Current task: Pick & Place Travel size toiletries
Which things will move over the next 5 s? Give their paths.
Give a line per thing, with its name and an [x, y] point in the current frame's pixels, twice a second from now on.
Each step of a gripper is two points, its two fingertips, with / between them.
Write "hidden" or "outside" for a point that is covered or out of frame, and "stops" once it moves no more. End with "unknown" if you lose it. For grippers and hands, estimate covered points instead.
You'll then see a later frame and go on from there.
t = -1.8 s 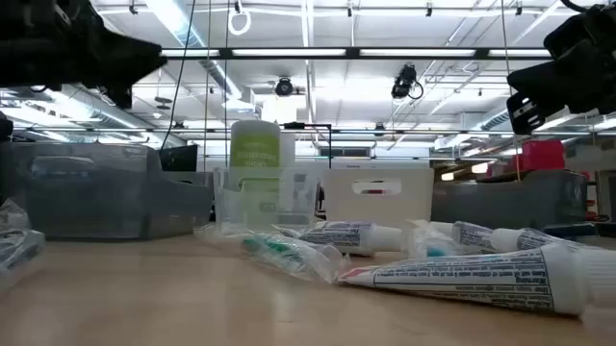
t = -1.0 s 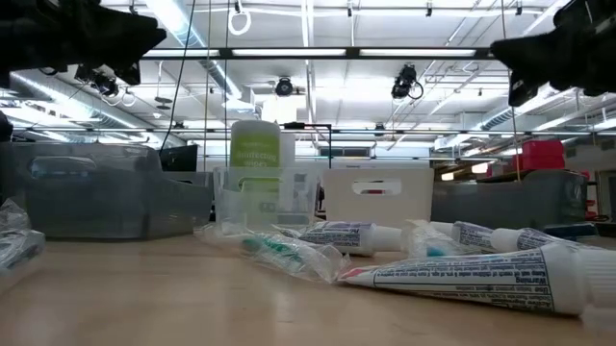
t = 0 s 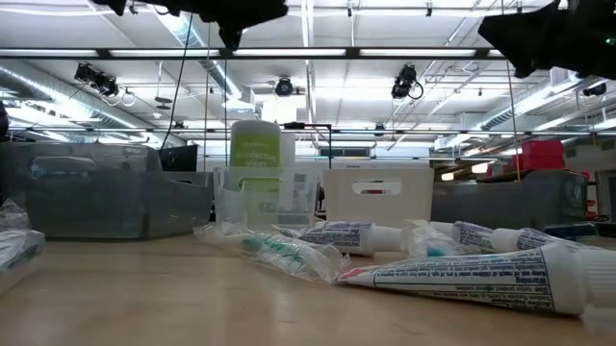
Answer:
wrapped blue toothbrush: [8, 226] [8, 226] [8, 226] [8, 227] [29, 195] [78, 128] [139, 83] [127, 146] [126, 192] [127, 216] [125, 221]
pack of cotton swabs: [10, 259] [10, 259] [10, 259] [10, 259] [101, 253] [194, 247] stops
wrapped green toothbrush: [271, 250] [271, 250] [271, 250] [271, 250] [277, 247] [284, 244] stops
robot's left gripper: [290, 12]/[288, 0] [321, 14]/[316, 3] [215, 65]/[193, 39] outside outside [64, 121]/[55, 119] [145, 91]/[146, 89] [125, 159]/[129, 160] [132, 175]/[144, 176] [164, 174]/[176, 174] [170, 176]/[181, 176]
robot's right gripper: [482, 19]/[478, 28] [441, 32]/[437, 43] [430, 50]/[431, 53] [440, 18]/[441, 23] [440, 18]/[442, 22] [422, 35]/[424, 38] [376, 93]/[376, 95] [371, 97]/[371, 98] stops

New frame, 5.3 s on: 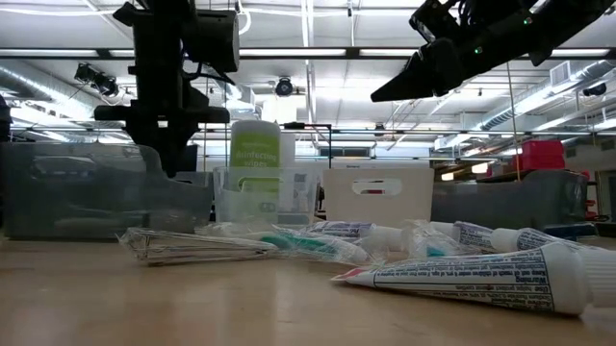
wrapped blue toothbrush: [125, 221] [132, 221] [138, 220] stops
translucent grey bin: [106, 192] [115, 193] [125, 194] stops
dark blue razor: hidden hidden hidden hidden hidden hidden hidden hidden hidden [243, 148] [268, 189]
robot's left gripper: [160, 177]/[171, 177] [164, 175]/[174, 177] [161, 172]/[169, 174] [170, 120]/[178, 118] [47, 98]/[63, 89] outside outside outside [110, 178]/[116, 176] [288, 123]/[292, 121] [282, 181]/[287, 180]
robot's right gripper: [371, 97]/[371, 97] [371, 97]/[371, 97] [371, 97]/[371, 97] [371, 98]/[371, 99] [373, 102]/[373, 103] [371, 98]/[371, 99] [365, 80]/[365, 81] stops

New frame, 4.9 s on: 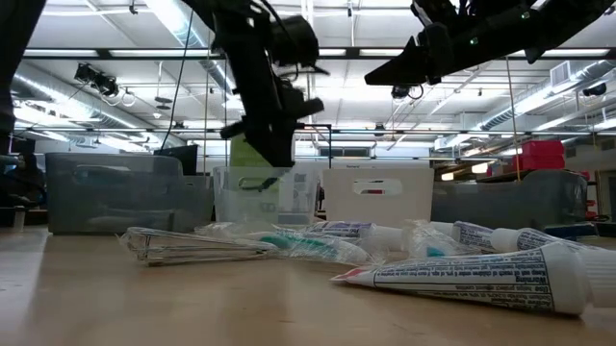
dark blue razor: [267, 185] [276, 217] stops
small clear plastic packet: hidden hidden hidden hidden hidden hidden hidden hidden [366, 176] [381, 163] [379, 190]
robot's left gripper: [283, 174]/[287, 173] [279, 190]/[287, 189] [264, 132]/[270, 129] [238, 73]/[240, 68] [258, 72]/[258, 64] [261, 59]/[261, 50] [262, 55]/[261, 46] [261, 58]/[260, 49] [260, 60]/[259, 51] [259, 61]/[258, 53] [259, 65]/[258, 57]
robot's right gripper: [364, 79]/[365, 80] [365, 81]/[366, 83] [367, 86]/[368, 90] [377, 66]/[373, 79] [368, 38]/[364, 66] [339, 179]/[349, 185] [351, 227]/[361, 222] [359, 242]/[361, 241] [376, 171]/[377, 170] [389, 167]/[391, 166] [382, 192]/[386, 189]

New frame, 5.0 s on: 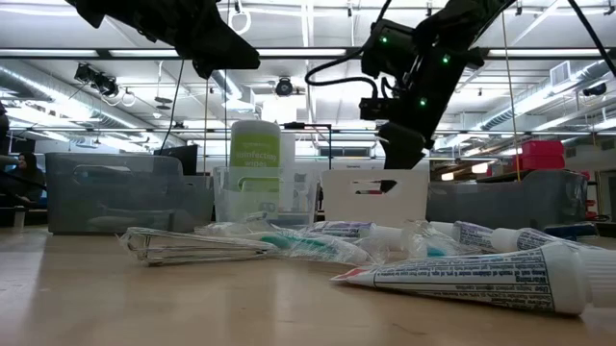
small white toothpaste tube: [481, 237] [481, 237] [481, 237] [481, 237] [481, 237] [487, 237] [477, 160] [483, 145] [486, 198] [484, 221] [484, 221]
robot's left gripper: [259, 65]/[258, 57] [259, 65]/[258, 58] [260, 64]/[260, 57] [263, 58]/[263, 50] [262, 59]/[263, 51] [262, 60]/[263, 52] [262, 60]/[262, 52] [262, 60]/[262, 52] [262, 60]/[263, 52] [265, 58]/[263, 45] [300, 121]/[295, 111]
robot's right gripper: [382, 192]/[386, 189] [376, 137]/[378, 138] [439, 99]/[427, 119] [516, 157]/[483, 177] [482, 216]/[461, 226] [476, 258]/[462, 256] [444, 153]/[439, 158] [470, 154]/[472, 153] [472, 190]/[477, 187] [393, 118]/[399, 124] [390, 115]/[394, 119]

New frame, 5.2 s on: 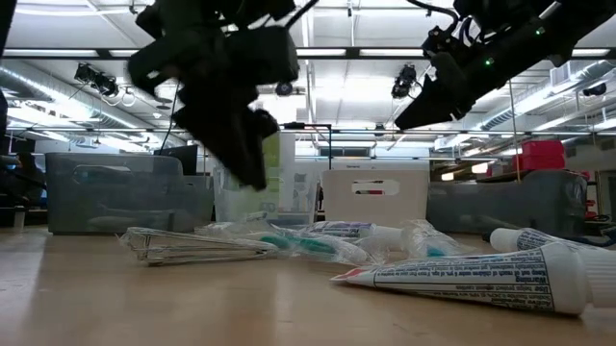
wrapped green toothbrush: [285, 243] [283, 243] [279, 238] [284, 156] [195, 96] [133, 156] [140, 195] [141, 205] stops
robot's left gripper: [261, 189]/[247, 185] [243, 245]/[213, 252] [234, 246]/[223, 248] [227, 151]/[217, 148] [166, 86]/[165, 84] [118, 145]/[119, 148] [133, 183]/[134, 189] [168, 137]/[168, 143] [310, 61]/[306, 54] [248, 97]/[239, 89] [311, 70]/[313, 61]
robot's right gripper: [395, 124]/[398, 126] [395, 123]/[397, 125] [395, 123]/[397, 125] [395, 123]/[397, 125] [395, 124]/[398, 127] [395, 124]/[398, 126] [395, 123]/[397, 126] [394, 121]/[395, 124] [392, 116]/[394, 122] [394, 113]/[395, 120] [397, 67]/[393, 81]

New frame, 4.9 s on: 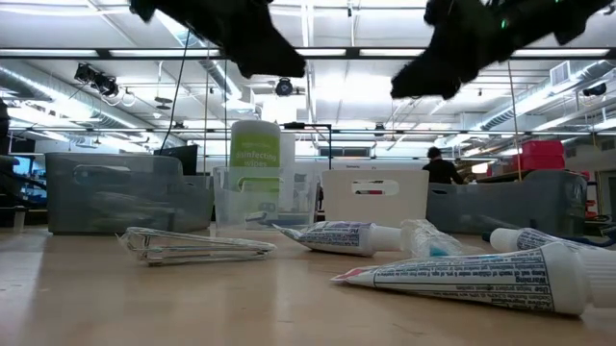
dark blue razor: [553, 238] [553, 238] [553, 238] [552, 238] [536, 227] [459, 172] [383, 117] [320, 70] [313, 58] stops
robot's left gripper: [305, 74]/[306, 65] [309, 80]/[314, 72] [306, 86]/[312, 78] [306, 88]/[311, 80] [306, 88]/[311, 80] [306, 87]/[312, 78] [310, 79]/[315, 69] [310, 81]/[315, 70] [314, 69]/[319, 58] [318, 58]/[319, 54] [300, 98]/[302, 95]
robot's right gripper: [392, 81]/[391, 92] [471, 169]/[461, 173] [505, 237]/[500, 230] [521, 252]/[518, 248] [498, 219]/[498, 219] [351, 82]/[353, 83] [305, 53]/[307, 56] [311, 58]/[312, 61] [299, 30]/[301, 33] [298, 28]/[300, 31] [318, 75]/[324, 81]

